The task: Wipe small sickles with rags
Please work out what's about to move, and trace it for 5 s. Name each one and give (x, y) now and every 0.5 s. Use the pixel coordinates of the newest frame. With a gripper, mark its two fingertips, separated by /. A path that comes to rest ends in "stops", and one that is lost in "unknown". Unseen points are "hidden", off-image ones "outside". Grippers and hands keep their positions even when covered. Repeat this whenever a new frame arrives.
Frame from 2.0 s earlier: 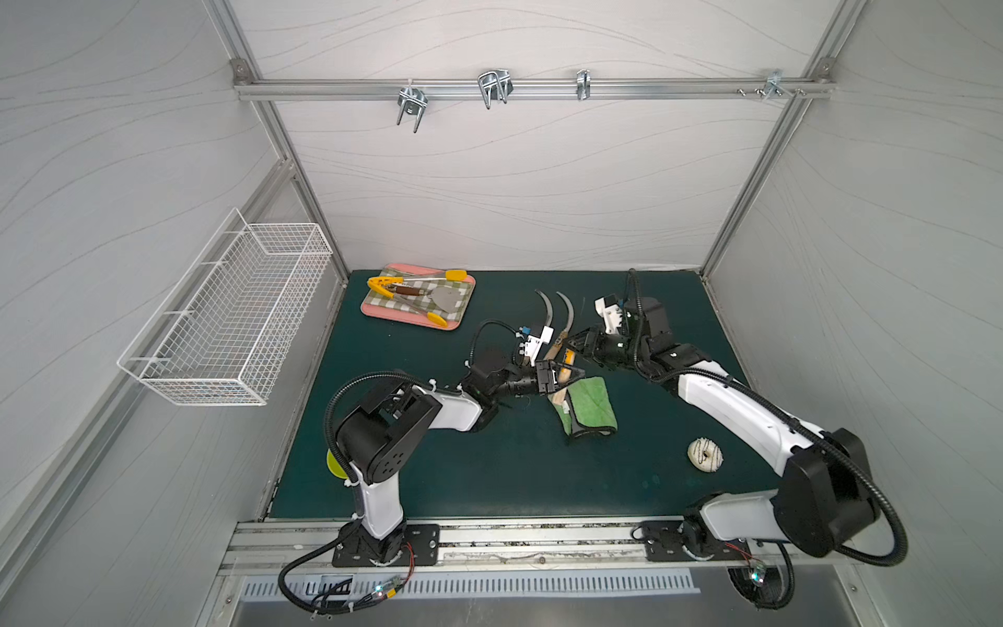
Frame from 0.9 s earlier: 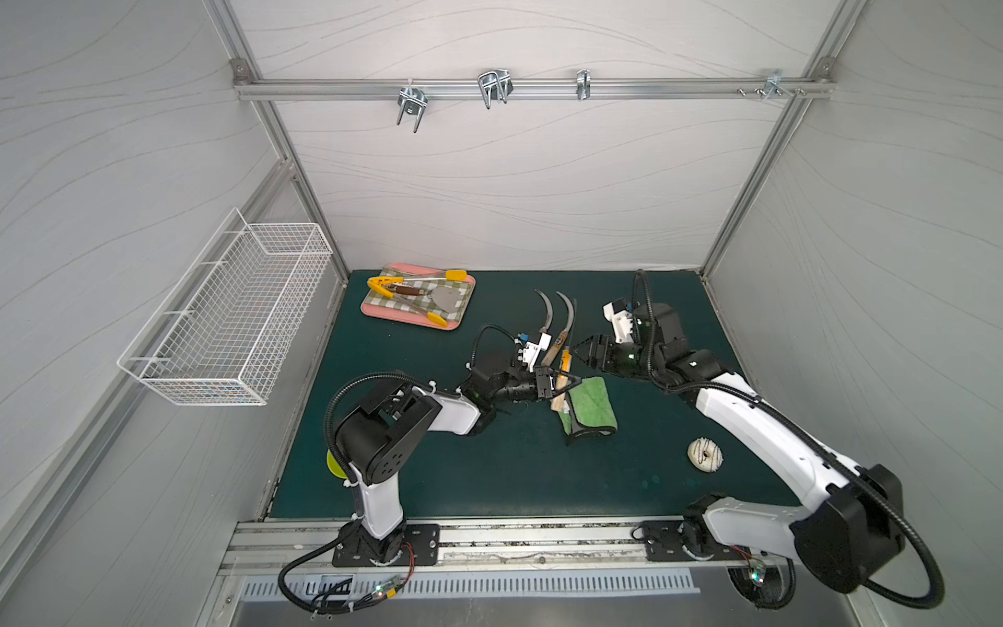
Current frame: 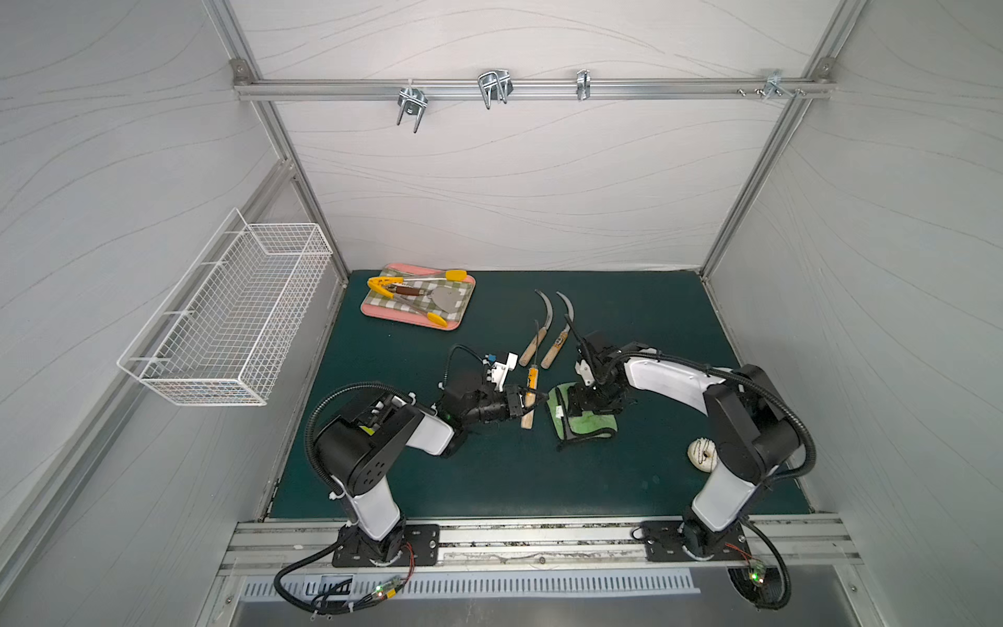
small sickle with wooden handle: (533, 376) (531, 375) (547, 378) (555, 378) (559, 375) (553, 362) (555, 363) (561, 368) stops
green rag with black trim: (583, 411) (575, 408) (603, 335) (579, 322) (569, 318) (570, 335) (593, 311) (580, 309) (577, 304) (573, 306) (571, 317)
left gripper: (538, 393)/(536, 406) (536, 390)/(534, 404) (550, 397)/(549, 409) (559, 398)/(558, 409) (564, 395)/(563, 406) (558, 378)/(556, 390) (560, 381)/(559, 392) (566, 389)/(564, 400) (566, 388)/(565, 399) (568, 388)/(567, 399) (571, 395)/(570, 406)
right gripper: (567, 398)/(575, 415) (572, 398)/(575, 406) (608, 331)/(608, 337) (582, 320)/(582, 327) (570, 320)/(570, 326) (573, 337)/(573, 343) (595, 312)/(595, 319) (583, 309)/(583, 315) (578, 304)/(578, 310) (574, 306)/(574, 313) (572, 320)/(572, 326)

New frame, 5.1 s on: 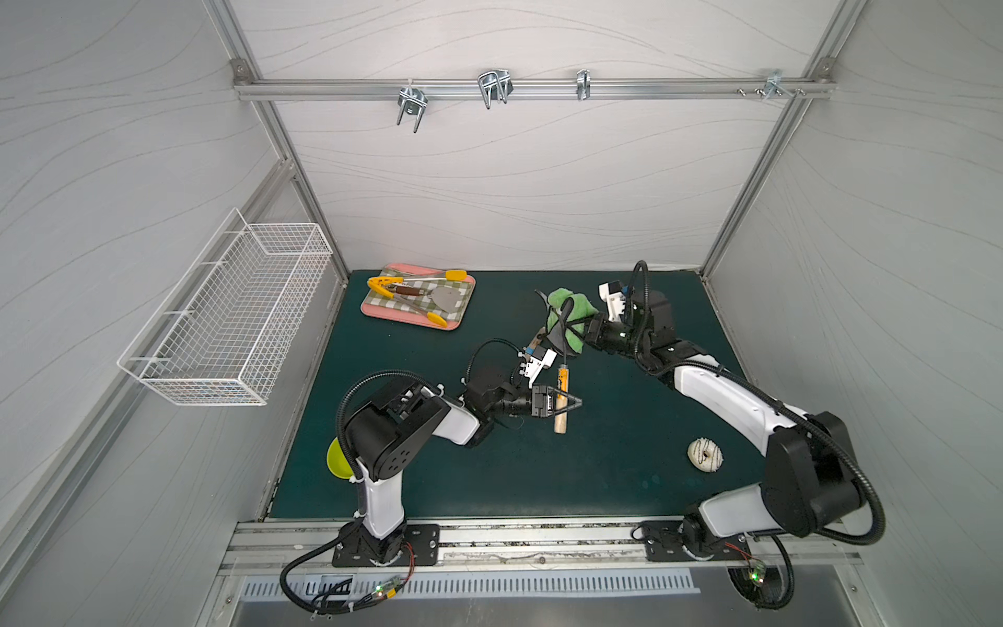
small sickle with wooden handle: (564, 373) (568, 370) (559, 362) (551, 352) (551, 350) (553, 349) (553, 346) (552, 344) (552, 343) (552, 347) (553, 351)
green rag with black trim: (570, 320) (581, 324) (578, 317) (569, 301) (566, 298) (566, 296) (565, 299) (564, 307) (562, 312) (558, 305) (554, 297)
left gripper: (572, 397)/(570, 408) (573, 395)/(571, 406) (567, 381)/(566, 392) (560, 371)/(559, 382) (561, 368)/(559, 379) (562, 366)/(561, 377) (562, 364)/(560, 375) (561, 361)/(559, 372) (560, 360)/(558, 371) (561, 364)/(560, 375) (562, 368)/(561, 379)
right gripper: (572, 323)/(572, 329) (582, 325)/(582, 331) (583, 318)/(583, 324) (573, 299)/(573, 305) (570, 296)/(570, 302) (570, 294)/(570, 300) (569, 299)/(569, 305) (566, 309)/(566, 315) (564, 315)/(564, 321) (560, 305)/(560, 311) (557, 294)/(557, 301)

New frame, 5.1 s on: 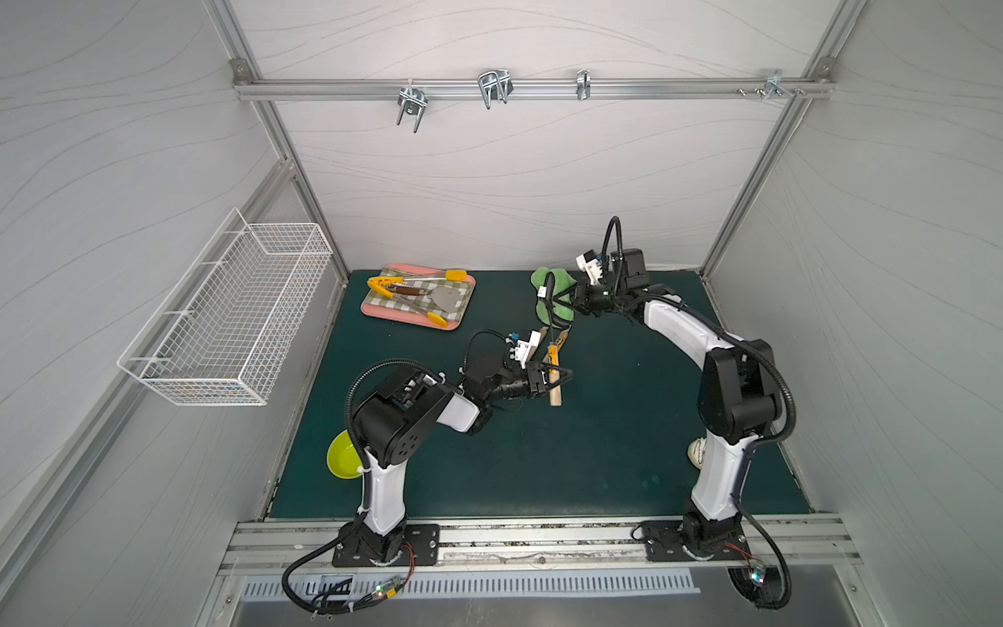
small sickle with wooden handle: (553, 351) (558, 352) (559, 357) (559, 358) (558, 355) (556, 354) (554, 350) (553, 351) (558, 367) (560, 374) (558, 377)
green rag with black trim: (553, 296) (557, 292) (561, 302) (573, 306) (585, 306) (595, 309) (581, 317) (555, 328) (556, 310) (582, 296) (588, 309)
left gripper: (563, 368)/(561, 379) (568, 370)/(566, 381) (570, 377)/(568, 388) (569, 379)/(567, 390) (565, 374)/(564, 385) (564, 373)/(563, 384) (562, 368)/(561, 379) (561, 368)/(559, 379) (563, 387)/(561, 399) (565, 397)/(562, 408) (561, 400)/(557, 411)
right gripper: (556, 293)/(556, 299) (559, 291)/(559, 298) (563, 303)/(563, 309) (574, 307)/(574, 313) (587, 306)/(587, 312) (597, 309)/(597, 316) (583, 318)/(583, 324) (558, 328)/(558, 335) (559, 308)/(559, 315) (584, 295)/(584, 301) (591, 308)/(591, 315)

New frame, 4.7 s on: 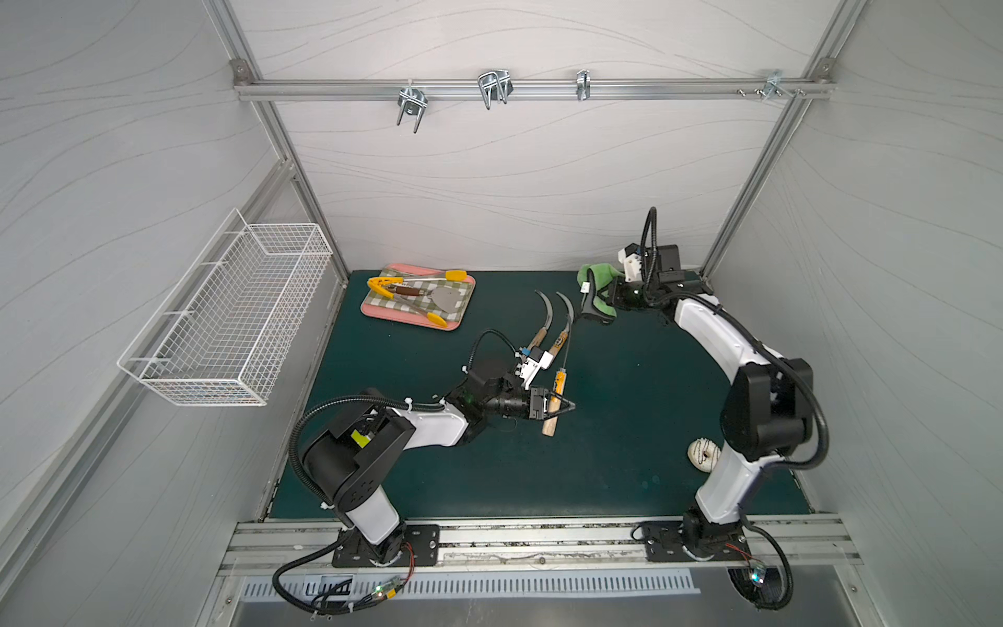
green rag with black trim: (599, 292) (579, 325) (574, 342) (592, 334) (597, 339) (570, 352) (564, 342) (565, 332) (567, 327) (567, 317) (569, 301)
left gripper: (566, 400)/(563, 411) (557, 400)/(552, 411) (550, 403)/(544, 414) (546, 410)/(540, 421) (547, 410)/(540, 421) (547, 403)/(541, 414) (551, 393)/(544, 403) (553, 389)/(546, 399) (553, 387)/(547, 398) (553, 393)/(547, 404) (550, 404)/(544, 415)
right gripper: (600, 290)/(600, 296) (583, 324)/(583, 331) (579, 341)/(579, 347) (595, 332)/(595, 338) (601, 337)/(601, 343) (576, 352)/(576, 358) (570, 340)/(570, 347) (572, 331)/(572, 337) (575, 324)/(575, 330) (576, 314)/(576, 320) (577, 299)/(577, 306)

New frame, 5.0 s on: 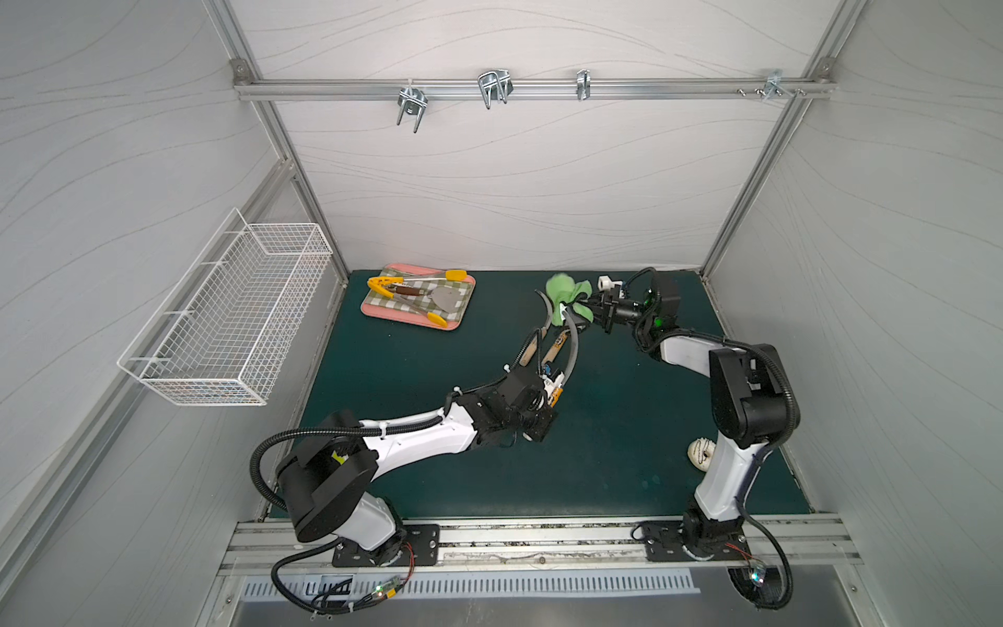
small sickle with wooden handle: (561, 378) (555, 408) (570, 366) (588, 343) (593, 334) (590, 343) stops
green rag with black trim: (569, 301) (578, 281) (607, 330) (627, 357) (630, 362) (630, 363) (628, 368) (628, 381) stops
left gripper: (550, 404)/(544, 415) (542, 431)/(534, 440) (560, 387)/(554, 396) (580, 362)/(573, 370) (586, 351)/(578, 358) (590, 351)/(577, 354) (590, 351)/(574, 353) (566, 346)/(560, 362) (501, 360)/(496, 378) (439, 359)/(438, 375) (428, 362)/(428, 378)
right gripper: (577, 299)/(577, 306) (585, 277)/(585, 284) (612, 327)/(612, 333) (629, 354)/(629, 361) (632, 359)/(632, 365) (632, 360)/(632, 366) (630, 364)/(630, 370) (628, 371)/(630, 378) (623, 364)/(626, 379) (641, 364)/(641, 381) (643, 364)/(643, 381)

